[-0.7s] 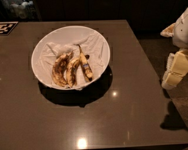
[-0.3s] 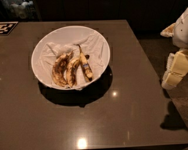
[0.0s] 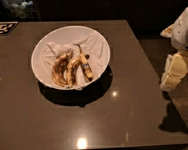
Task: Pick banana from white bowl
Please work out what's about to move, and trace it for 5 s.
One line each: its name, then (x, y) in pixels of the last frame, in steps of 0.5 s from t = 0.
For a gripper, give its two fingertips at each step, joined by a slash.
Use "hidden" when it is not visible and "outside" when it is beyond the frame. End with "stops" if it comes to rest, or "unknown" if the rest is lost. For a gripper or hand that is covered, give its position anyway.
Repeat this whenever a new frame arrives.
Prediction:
robot gripper: (165, 89)/(162, 34) (149, 96)/(143, 38) (143, 98)/(137, 39) (135, 95)/(129, 37) (109, 89)/(106, 37) (101, 88)/(101, 38) (93, 85)/(96, 40) (84, 82)/(91, 43) (79, 79)/(90, 47) (75, 77)/(89, 51) (74, 77)/(89, 53)

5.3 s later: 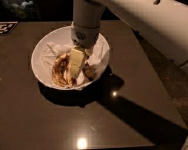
yellow banana with blue sticker: (86, 66) (86, 66) (86, 66) (86, 66) (86, 66) (87, 66) (86, 67) (85, 65) (85, 66) (86, 66) (89, 68)
robot gripper: (74, 77)/(89, 54) (75, 78)/(91, 56) (76, 79)/(92, 59) (76, 81)/(92, 61) (77, 83)/(92, 64) (79, 81)/(91, 68) (80, 80)/(90, 70) (86, 73)/(91, 65) (90, 70)/(93, 63) (95, 69)/(95, 62) (101, 70)/(99, 62)

